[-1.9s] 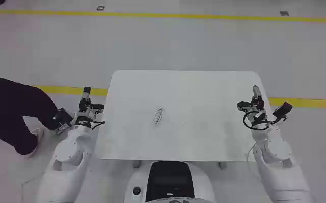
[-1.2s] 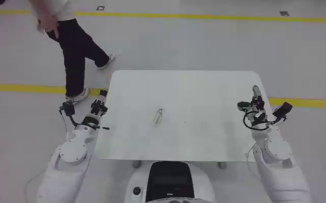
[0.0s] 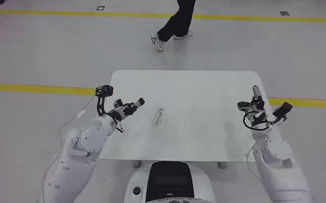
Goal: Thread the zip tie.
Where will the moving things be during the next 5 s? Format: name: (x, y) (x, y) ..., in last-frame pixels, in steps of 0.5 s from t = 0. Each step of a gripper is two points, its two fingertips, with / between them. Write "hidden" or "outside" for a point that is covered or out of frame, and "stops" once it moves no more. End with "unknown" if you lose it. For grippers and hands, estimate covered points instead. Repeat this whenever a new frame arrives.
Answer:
robot's left gripper: (120, 104)/(143, 100) (126, 106)/(151, 106) (137, 105)/(163, 113) (139, 104)/(164, 114) (144, 106)/(167, 116) (148, 107)/(170, 118) (146, 105)/(168, 116) (146, 104)/(169, 115) (147, 105)/(168, 115) (152, 109)/(163, 113) (151, 110)/(161, 114)

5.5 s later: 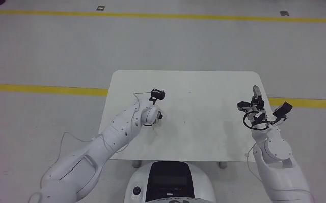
black zip tie: (159, 116) (159, 116) (159, 116) (159, 116) (159, 116) (159, 116) (158, 115) (157, 114) (152, 114) (149, 117) (148, 119)
robot's left gripper: (151, 111)/(160, 115) (154, 113)/(159, 115) (156, 113)/(158, 114) (155, 114)/(158, 115) (156, 114)/(158, 115) (157, 113)/(158, 113) (157, 110)/(157, 110) (155, 108)/(156, 108) (151, 113)/(151, 113) (150, 114)/(150, 114) (150, 118)/(150, 119)

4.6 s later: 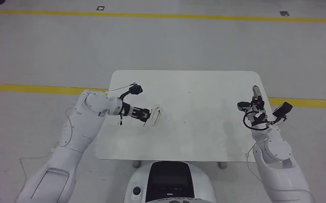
black zip tie: (148, 117) (148, 120) (147, 113) (147, 110) (148, 110) (148, 110) (147, 111) (146, 112) (144, 111) stops
robot's left gripper: (149, 116)/(149, 116) (149, 118)/(150, 118) (148, 108)/(149, 108) (149, 108)/(149, 108) (149, 108)/(149, 108) (149, 108)/(149, 108) (150, 109)/(150, 109) (146, 110)/(146, 110) stops
robot's right gripper: (257, 85)/(241, 103) (257, 85)/(241, 103) (257, 85)/(241, 103) (257, 85)/(241, 103) (256, 85)/(241, 103) (196, 92)/(203, 107) (186, 95)/(194, 109) (162, 102)/(175, 113) (158, 105)/(171, 115) (153, 106)/(160, 118) (154, 105)/(158, 120)

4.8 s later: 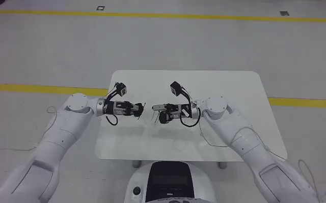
robot's right gripper: (153, 107)/(160, 119) (156, 100)/(156, 120) (151, 102)/(152, 123) (150, 101)/(151, 123) (150, 101)/(152, 123) (150, 94)/(151, 117) (151, 90)/(151, 113) (148, 90)/(149, 109) (145, 95)/(146, 112) (143, 104)/(143, 108) (143, 106)/(143, 106)

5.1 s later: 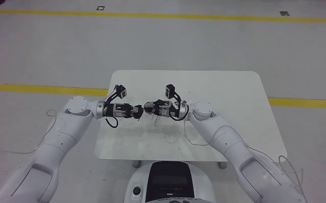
black zip tie: (142, 113) (144, 107) (145, 102) (146, 98) (147, 95) (146, 96) (147, 97) stops
robot's left gripper: (143, 111)/(143, 111) (141, 116)/(142, 106) (143, 113)/(141, 99) (147, 107)/(144, 93) (149, 105)/(145, 90) (149, 106)/(146, 91) (150, 105)/(147, 92) (151, 100)/(150, 96) (151, 101)/(151, 96) (150, 99)/(150, 96) (150, 98)/(150, 98)
robot's right gripper: (144, 105)/(144, 105) (149, 99)/(149, 100) (151, 95)/(151, 95) (153, 91)/(153, 91) (157, 88)/(157, 88) (154, 90)/(154, 90) (156, 91)/(156, 91) (157, 92)/(157, 93) (154, 94)/(154, 94) stops

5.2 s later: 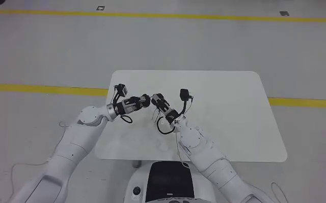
black zip tie: (145, 99) (144, 100) (141, 103) (136, 108) (134, 110) (136, 115) (140, 117) stops
robot's left gripper: (150, 98)/(150, 98) (144, 100)/(144, 100) (137, 106)/(137, 105) (136, 108)/(136, 108) (135, 113)/(135, 113) (137, 115)/(137, 115) (140, 117)/(140, 117) stops
robot's right gripper: (153, 94)/(154, 95) (153, 95)/(161, 103) (153, 103)/(158, 110) (151, 112)/(153, 120) (154, 111)/(153, 123) (156, 103)/(153, 120) (153, 102)/(152, 120) (149, 106)/(148, 120) (149, 111)/(149, 118) (149, 114)/(149, 116) (149, 115)/(149, 115)

